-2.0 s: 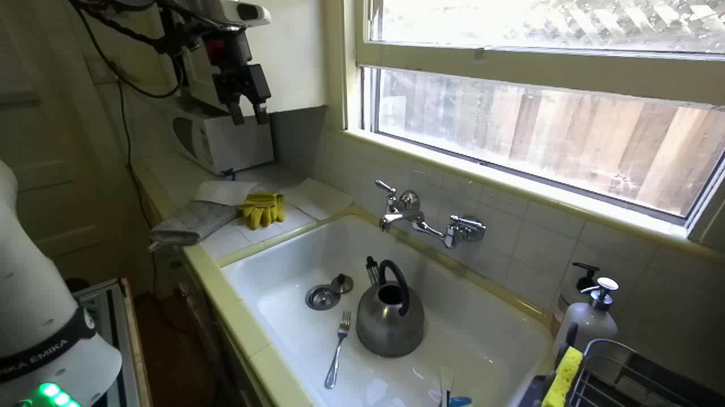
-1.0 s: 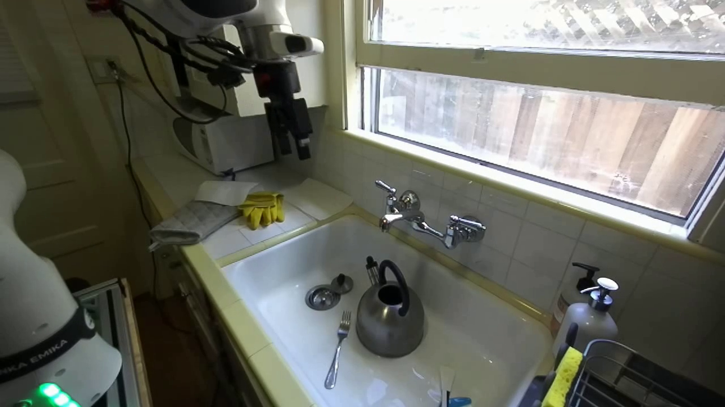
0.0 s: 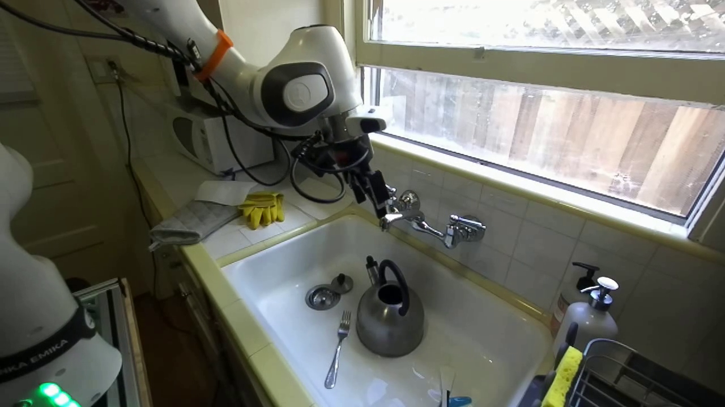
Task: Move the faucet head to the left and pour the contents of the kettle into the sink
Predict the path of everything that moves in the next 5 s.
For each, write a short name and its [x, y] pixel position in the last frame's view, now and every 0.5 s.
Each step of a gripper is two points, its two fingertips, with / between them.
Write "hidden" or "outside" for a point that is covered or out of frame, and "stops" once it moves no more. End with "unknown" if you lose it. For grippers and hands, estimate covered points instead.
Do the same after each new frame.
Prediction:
gripper: [382, 216]/[363, 203] [391, 220]/[368, 207] [393, 219]/[369, 205] [386, 206]/[361, 194] [378, 196]/[352, 187] [381, 206]/[355, 197] [378, 218]/[353, 209] [385, 219]/[359, 209] [386, 214]/[360, 206] [389, 210]/[363, 203] [387, 222]/[360, 214]

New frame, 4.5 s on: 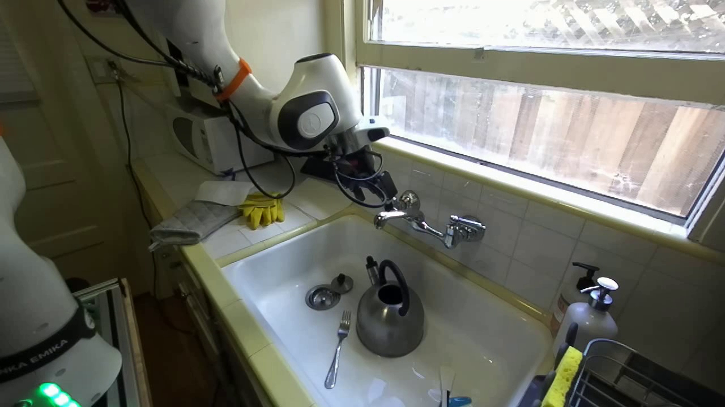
gripper: [389, 209]/[363, 202] [387, 221]/[361, 214] [384, 224]/[359, 214] [377, 216]/[358, 204] [379, 210]/[361, 198] [379, 203]/[362, 190] [368, 199]/[349, 188] [347, 208]/[331, 198] [328, 256]/[326, 236] [330, 280]/[336, 254] [343, 283]/[357, 258]

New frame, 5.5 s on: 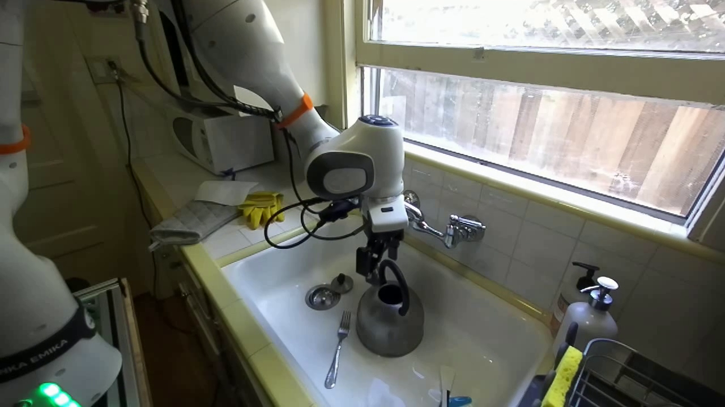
steel kettle with black handle: [390, 313] [390, 313] [390, 313] [390, 313] [391, 314] [392, 314] [393, 314] [397, 318] [399, 323] stops
gripper: [372, 283]/[392, 260] [381, 286]/[403, 265] [384, 288]/[406, 268] [390, 295]/[413, 276] [401, 296]/[410, 289] [405, 294]/[407, 292] [403, 290]/[405, 288] [403, 290]/[404, 287] [404, 295]/[405, 292] stops

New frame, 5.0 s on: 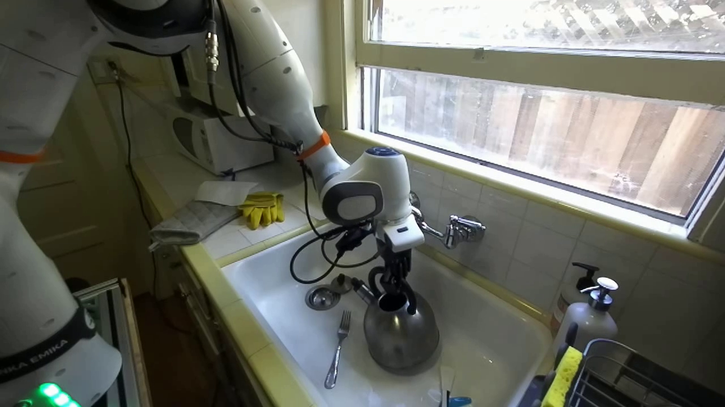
gripper: [399, 296]/[400, 293] [395, 294]/[396, 292] [392, 289]/[393, 287] [389, 285]/[390, 282] [384, 284]/[385, 282] [382, 283]/[383, 281] [382, 283]/[383, 281] [379, 283]/[381, 281] [378, 285]/[379, 283] [385, 292]/[386, 290] [386, 297]/[388, 295]

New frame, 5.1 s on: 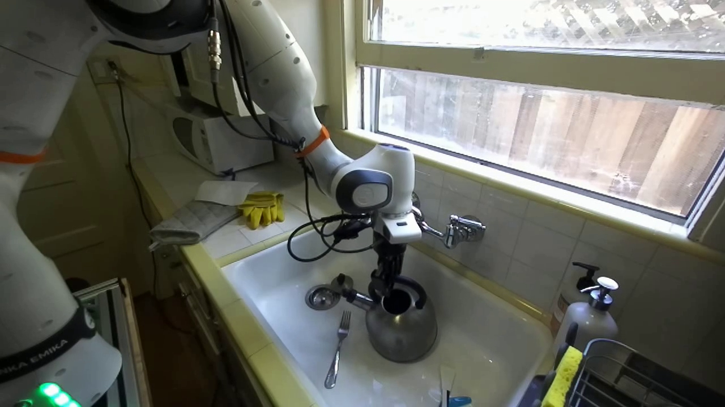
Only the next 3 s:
gripper: [386, 297]/[388, 296] [388, 295]/[390, 293] [387, 296]/[394, 287] [385, 298]/[399, 279] [389, 293]/[402, 271] [387, 285]/[392, 261] [388, 279]/[384, 252]

